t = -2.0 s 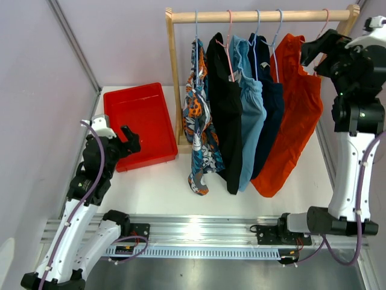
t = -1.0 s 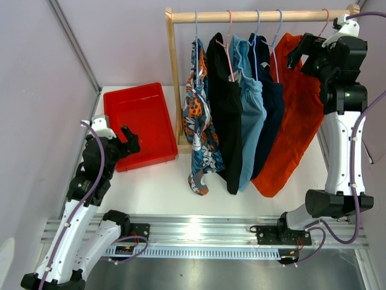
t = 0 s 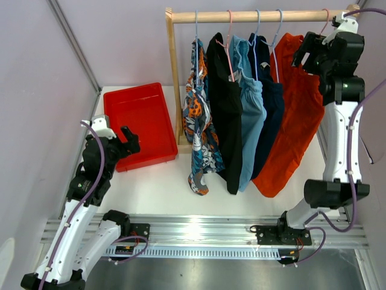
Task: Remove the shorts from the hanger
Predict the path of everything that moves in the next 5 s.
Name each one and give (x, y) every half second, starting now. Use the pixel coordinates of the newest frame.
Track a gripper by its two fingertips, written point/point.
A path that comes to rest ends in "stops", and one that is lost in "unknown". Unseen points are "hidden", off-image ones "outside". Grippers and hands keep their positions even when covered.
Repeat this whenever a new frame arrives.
orange shorts: (289, 115) (284, 114) (287, 112) (286, 132) (291, 141) (293, 147) (289, 154) (277, 173) (274, 171) (268, 177) (245, 203)
pink wire hanger: (312, 57) (311, 56) (318, 56) (321, 79) (329, 96) (334, 105) (331, 111) (320, 124) (314, 145) (311, 120) (310, 71)
robot's left gripper: (114, 141)/(136, 136) (114, 141)/(136, 136) (133, 122)/(156, 126) (222, 126)/(235, 153) (281, 180)/(295, 210) (295, 175)/(312, 203) (291, 196)/(291, 196) (264, 232)/(264, 232) (268, 191)/(268, 191) (266, 177)/(266, 177) (213, 227)/(213, 227)
robot's right gripper: (295, 55)/(316, 60) (303, 56)/(303, 56) (309, 58)/(309, 58) (313, 80)/(313, 81) (325, 98)/(325, 99) (328, 105)/(328, 106) (321, 105)/(321, 105) (313, 116)/(313, 116) (313, 129)/(313, 129) (307, 117)/(307, 117) (304, 58)/(304, 58)

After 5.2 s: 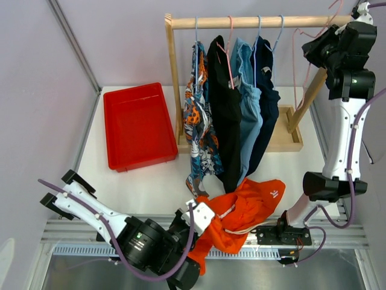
orange shorts: (235, 215) (219, 210) (132, 154) (113, 109) (126, 87) (123, 111) (124, 120) stops
navy shorts: (262, 108) (263, 109) (263, 111) (263, 111) (262, 111) (262, 111) (262, 111) (263, 108) (270, 107) (276, 121) (277, 123)
pink wire hanger: (309, 53) (308, 62) (311, 63) (313, 64) (311, 64) (314, 65) (314, 65) (312, 65) (311, 64) (314, 65) (314, 65)
blue wire hanger: (273, 54) (273, 54) (273, 54) (273, 54) (273, 54) (273, 54) (274, 54) (279, 51) (292, 47) (300, 62) (303, 69)
robot's left gripper: (201, 217)/(201, 217) (186, 184)/(186, 184) (84, 85)/(84, 85) (98, 35)/(98, 35) (76, 16)/(76, 16) (105, 73)/(130, 71) (103, 100)/(128, 95) (110, 110)/(134, 106) (170, 89)/(198, 103) (264, 142)/(282, 169) (284, 153)/(292, 163)
robot's right gripper: (306, 47)/(306, 47) (301, 59)/(303, 60) (288, 86)/(307, 98) (281, 97)/(300, 107) (279, 108)/(298, 117) (287, 85)/(308, 94) (260, 62)/(280, 68) (269, 67)/(269, 67) (291, 54)/(292, 54) (289, 76)/(289, 77) (293, 84)/(293, 84)

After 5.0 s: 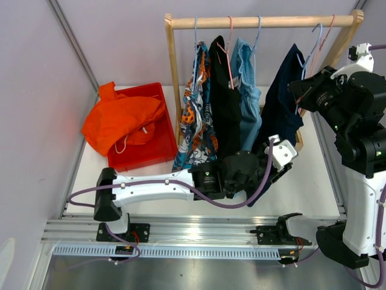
navy shorts: (277, 123) (273, 136) (268, 150) (262, 160) (249, 176) (212, 197) (178, 178) (153, 136) (137, 115) (139, 128) (139, 128)
pink wire hanger: (314, 65) (311, 65) (309, 65) (311, 65) (312, 65) (313, 66) (318, 66) (323, 66) (325, 67) (320, 67) (321, 67)
blue wire hanger: (303, 69) (301, 84) (297, 109) (301, 108) (302, 77) (296, 67) (296, 69) (299, 68) (297, 68) (292, 69) (297, 71)
robot's left gripper: (284, 153)/(292, 163) (275, 184)/(275, 184) (266, 216)/(267, 217) (270, 137)/(271, 138) (245, 199)/(246, 199) (204, 183)/(204, 183) (140, 118)/(141, 119) (118, 59)/(119, 59) (102, 38)/(102, 38) (124, 97)/(146, 96) (109, 99)/(135, 97)
robot's right gripper: (293, 84)/(293, 84) (292, 86)/(292, 86) (292, 93)/(292, 93) (303, 122)/(303, 122) (301, 63)/(301, 63) (291, 63)/(291, 63) (281, 76)/(297, 84) (278, 90)/(300, 99) (286, 91)/(308, 100) (262, 56)/(281, 61) (251, 66)/(259, 68)

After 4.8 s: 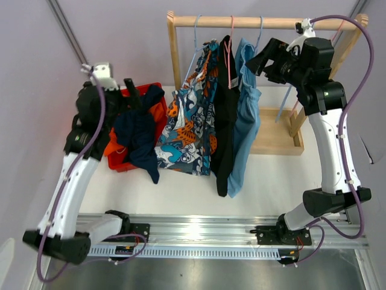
light blue shorts: (244, 116) (245, 116) (256, 117) (266, 117) (269, 118) (264, 128) (254, 152) (242, 162) (228, 166) (188, 176) (143, 155)
black shorts: (224, 115) (224, 115) (224, 115) (224, 115) (224, 115) (224, 115) (224, 115) (223, 115) (220, 111) (212, 103) (213, 111)
colourful patterned shorts: (191, 120) (191, 120) (191, 120) (191, 120) (191, 120) (191, 120) (191, 120) (191, 120) (191, 116) (190, 106) (189, 111)
blue wire hanger: (296, 71) (299, 71) (299, 70) (299, 70) (300, 69) (301, 69) (296, 69) (299, 68) (300, 68) (296, 67) (304, 74)
blue wire hanger: (255, 53) (256, 53) (272, 56) (289, 58) (298, 62) (296, 76) (291, 104) (294, 111) (293, 90) (283, 71) (286, 77)
robot's left gripper: (114, 93)/(139, 91) (118, 106)/(143, 106) (160, 96)/(185, 110) (235, 128)/(253, 152) (268, 139)/(284, 163) (277, 159)/(277, 159) (250, 213)/(250, 213) (254, 131)/(254, 131) (226, 180)/(226, 180) (162, 150)/(162, 150) (113, 97)/(113, 97)
robot's right gripper: (247, 63)/(264, 69) (251, 67)/(251, 67) (267, 60)/(268, 60) (287, 66)/(287, 66) (286, 76)/(286, 76) (288, 79)/(289, 79) (286, 84)/(287, 84) (294, 111)/(294, 111) (295, 60)/(296, 60) (285, 60)/(285, 60) (286, 72)/(286, 73)

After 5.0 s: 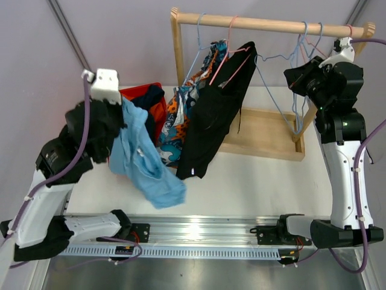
light blue shorts: (144, 156) (122, 136) (129, 136) (128, 141) stops
black shorts: (213, 111) (215, 112) (215, 112) (215, 112) (215, 112) (215, 111) (223, 107) (232, 100) (240, 105) (236, 120) (230, 139)
blue wire hanger: (303, 74) (308, 74) (303, 75) (305, 74) (311, 73) (308, 68) (308, 66) (308, 68) (304, 68) (299, 69) (297, 69)
blue wire hanger: (285, 77) (292, 71) (287, 74) (289, 73) (292, 72) (292, 67) (293, 64) (294, 66) (291, 66) (288, 68) (284, 68)
pink wire hanger: (229, 56) (230, 55) (230, 55) (230, 55) (230, 55) (229, 51) (230, 47) (243, 40) (254, 49) (258, 59) (259, 72)
robot's left gripper: (116, 101)/(116, 101) (101, 70)/(101, 70) (103, 71)/(124, 66) (111, 88)/(135, 83) (127, 135)/(149, 134) (127, 137)/(149, 136) (131, 135)/(152, 136) (202, 120)/(221, 135) (233, 124)/(245, 133) (232, 152)/(232, 152) (224, 174)/(224, 174)
robot's right gripper: (286, 72)/(287, 72) (270, 81)/(289, 90) (281, 84)/(303, 93) (244, 59)/(264, 63) (224, 62)/(243, 68) (211, 57)/(227, 61) (221, 59)/(221, 59) (232, 53)/(232, 53) (243, 61)/(243, 61) (248, 63)/(248, 63) (250, 78)/(250, 78)

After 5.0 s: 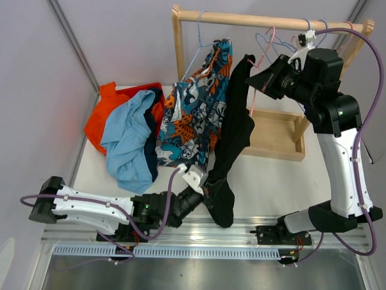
black shorts: (230, 140) (220, 154) (217, 153) (235, 129) (230, 118) (213, 144) (189, 166) (157, 153) (132, 114) (136, 126) (136, 128)
colourful patterned shorts: (194, 111) (193, 110) (191, 109) (192, 109) (192, 109) (193, 105) (196, 94) (195, 99) (195, 106) stops
blue wire hanger: (297, 69) (297, 68) (299, 66) (300, 66) (300, 66) (301, 66) (304, 64) (303, 66) (306, 72) (305, 73) (301, 72)
blue wire hanger: (284, 68) (285, 67) (287, 65) (288, 65) (289, 65) (289, 65) (290, 65) (291, 65) (295, 70) (286, 70) (283, 69)
pink wire hanger: (259, 74) (266, 81) (271, 83) (292, 77) (296, 79) (291, 97) (278, 63) (276, 67) stops
robot's left gripper: (225, 178)/(225, 178) (223, 198)/(223, 198) (228, 208)/(228, 208) (234, 148)/(234, 148) (211, 121)/(211, 121) (219, 126)/(219, 126) (169, 145)/(169, 145) (122, 114)/(122, 114) (106, 51)/(106, 51) (100, 85)/(122, 78) (107, 112)/(131, 108)
robot's right gripper: (250, 79)/(250, 79) (250, 86)/(251, 86) (263, 67)/(263, 67) (291, 68)/(291, 68) (290, 56)/(290, 56) (301, 79)/(301, 79) (275, 50)/(275, 50) (276, 68)/(277, 69) (267, 82)/(286, 91) (276, 71)/(296, 77) (217, 55)/(236, 57)

